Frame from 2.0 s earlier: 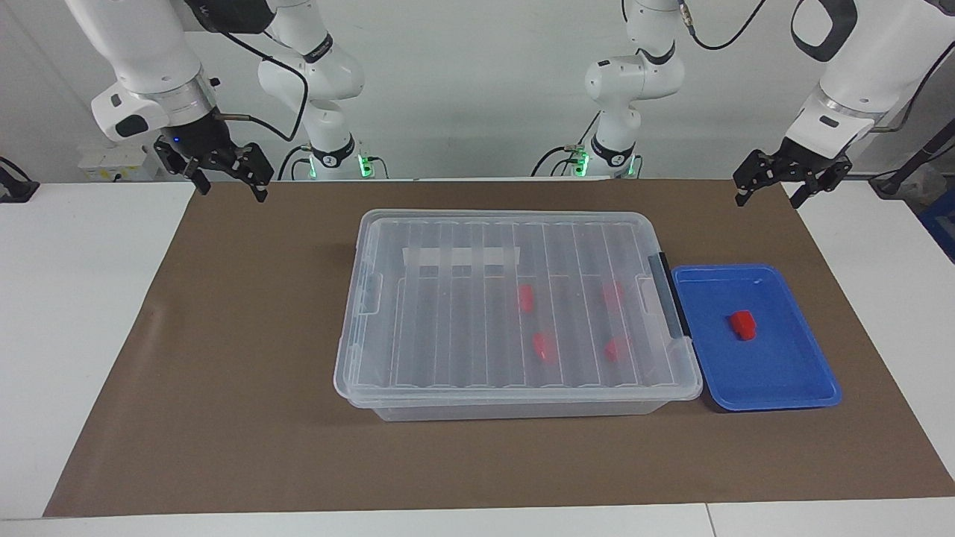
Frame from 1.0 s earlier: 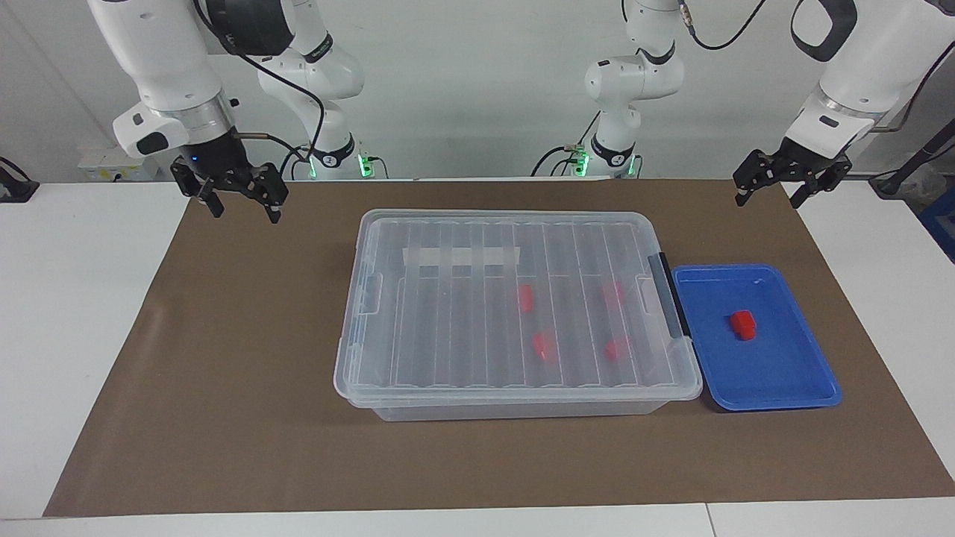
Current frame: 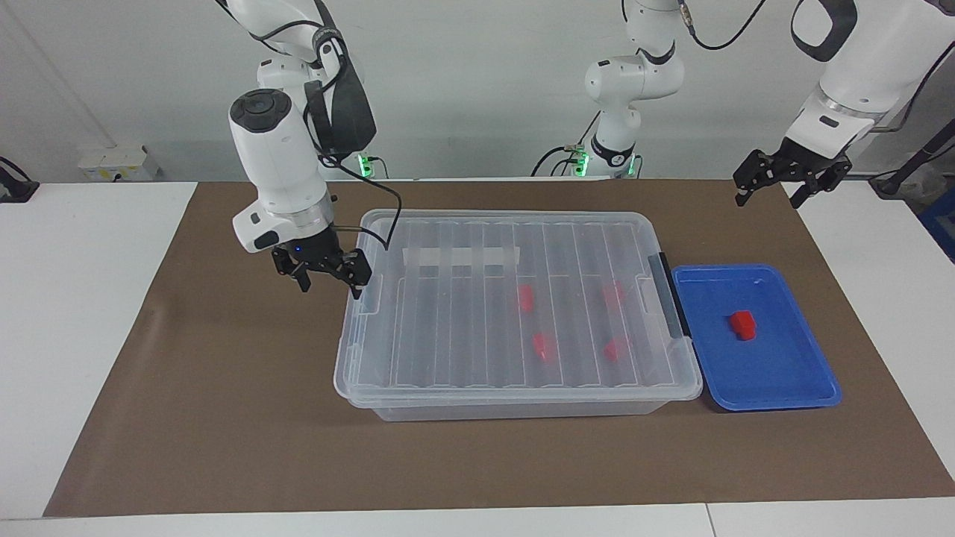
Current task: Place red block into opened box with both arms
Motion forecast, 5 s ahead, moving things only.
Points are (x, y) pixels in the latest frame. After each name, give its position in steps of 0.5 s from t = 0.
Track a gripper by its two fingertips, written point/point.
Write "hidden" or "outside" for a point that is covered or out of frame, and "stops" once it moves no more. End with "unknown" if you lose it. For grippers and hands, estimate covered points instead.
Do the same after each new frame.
clear plastic lid: (510, 298) (510, 298) (510, 298) (510, 298) (509, 298) (487, 298) (453, 298) (423, 298) (401, 297) (387, 297) (381, 297)
red block: (743, 324) (743, 324) (743, 324) (743, 324) (743, 324) (743, 324) (743, 324) (743, 324) (743, 324) (744, 324) (724, 310)
robot's left gripper: (743, 202)/(794, 203) (743, 202)/(794, 203) (743, 202)/(794, 203) (743, 202)/(794, 203) (743, 202)/(794, 203) (746, 203)/(797, 204) (751, 255)/(799, 254) (737, 304)/(779, 303) (725, 323)/(764, 320) (732, 327)/(747, 326) (740, 308)/(754, 307)
robot's right gripper: (308, 288)/(355, 295) (315, 288)/(362, 295) (320, 289)/(367, 294) (326, 290)/(373, 296) (322, 290)/(368, 294) (288, 292)/(337, 294) (249, 298)/(299, 294) (220, 301)/(271, 293) (202, 302)/(254, 291) (189, 301)/(241, 290) (182, 301)/(234, 290)

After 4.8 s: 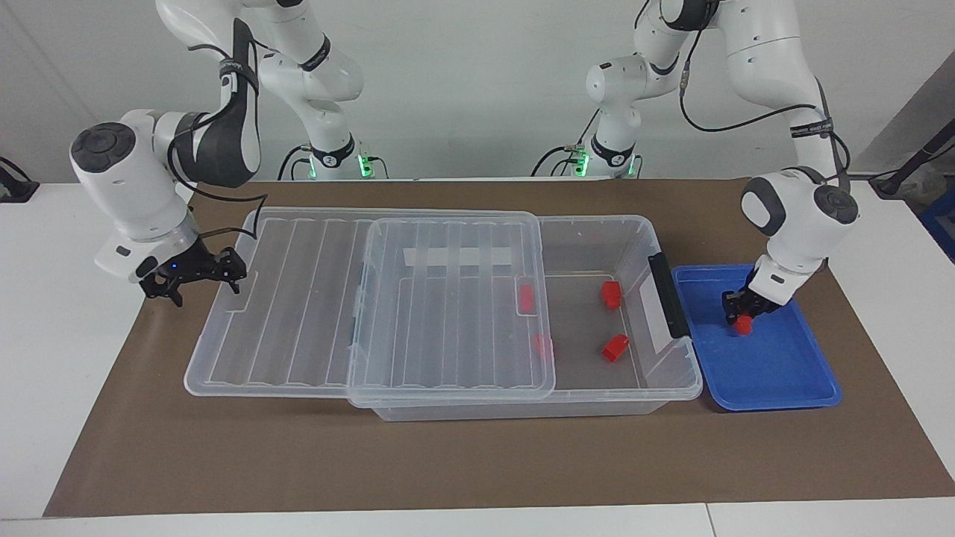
red block: (742, 321) (694, 292) (642, 271) (590, 283) (583, 299) (580, 324) stops
robot's left gripper: (732, 321)/(746, 320) (736, 270)/(749, 266) (616, 273)/(629, 265) (573, 289)/(586, 283) (569, 310)/(581, 304) (571, 330)/(583, 324) (568, 331)/(589, 322) (584, 317)/(616, 298) (643, 274)/(681, 259) (728, 248)/(774, 239) (730, 247)/(777, 238)
robot's right gripper: (182, 301)/(234, 290) (187, 288)/(241, 280) (217, 246)/(272, 248) (201, 215)/(256, 220) (203, 209)/(257, 214) (207, 206)/(260, 212) (203, 205)/(256, 212) (201, 205)/(254, 212) (196, 205)/(248, 212) (179, 228)/(228, 236) (155, 274)/(185, 280)

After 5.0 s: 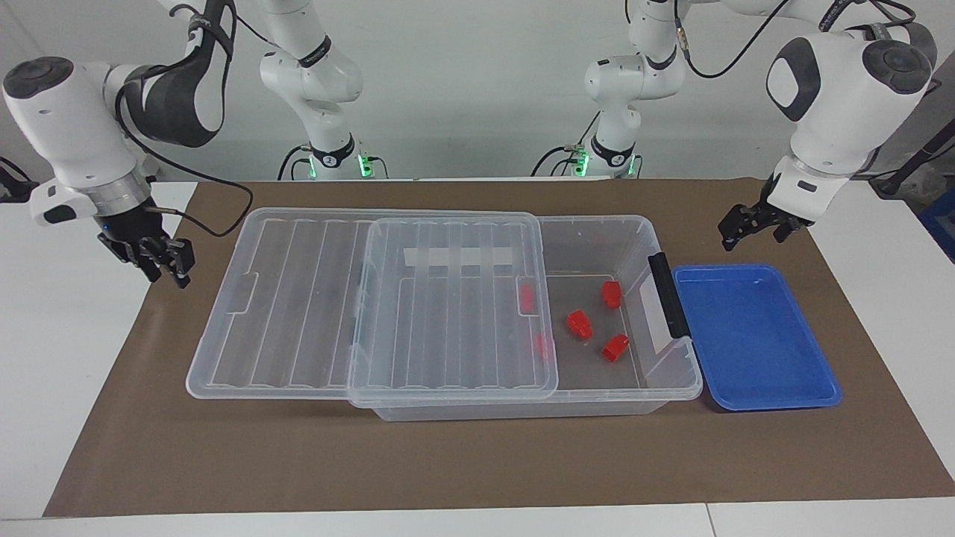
clear plastic lid: (382, 298) (382, 298) (396, 298) (435, 298) (461, 298) (478, 298) (491, 298) (499, 298) (504, 298) stops
robot's left gripper: (730, 246)/(778, 238) (730, 223)/(776, 214) (729, 218)/(772, 210) (731, 200)/(775, 192) (722, 211)/(766, 204) stops
robot's right gripper: (156, 277)/(185, 283) (181, 301)/(196, 304) (226, 305)/(226, 305) (267, 305)/(267, 305) (294, 303)/(294, 303) (313, 300)/(314, 300) (325, 300)/(325, 300) (336, 298)/(336, 298) (340, 299)/(341, 299) (343, 300)/(347, 299) (277, 279)/(311, 280)

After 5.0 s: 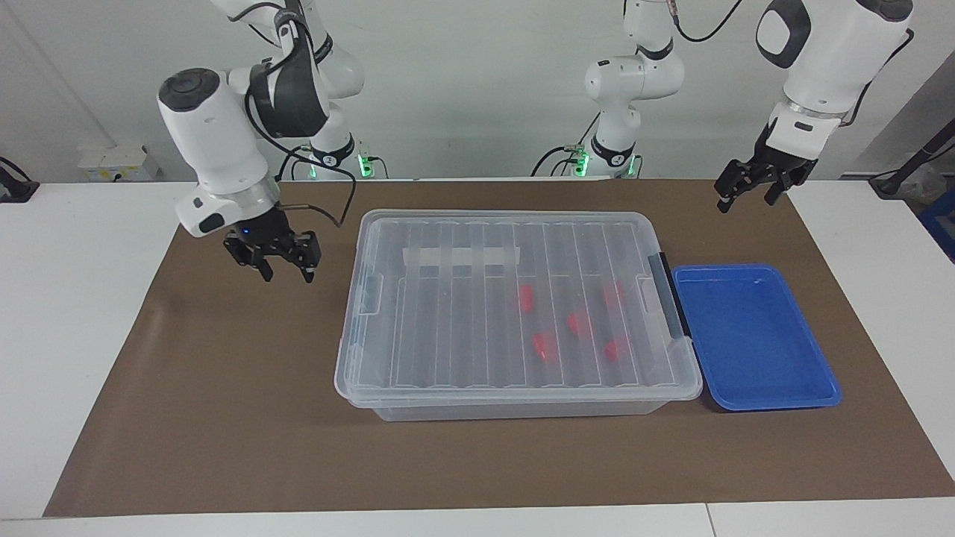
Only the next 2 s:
robot's right gripper: (267, 275)/(305, 277) (216, 223)/(267, 229) (196, 202)/(250, 210) stops

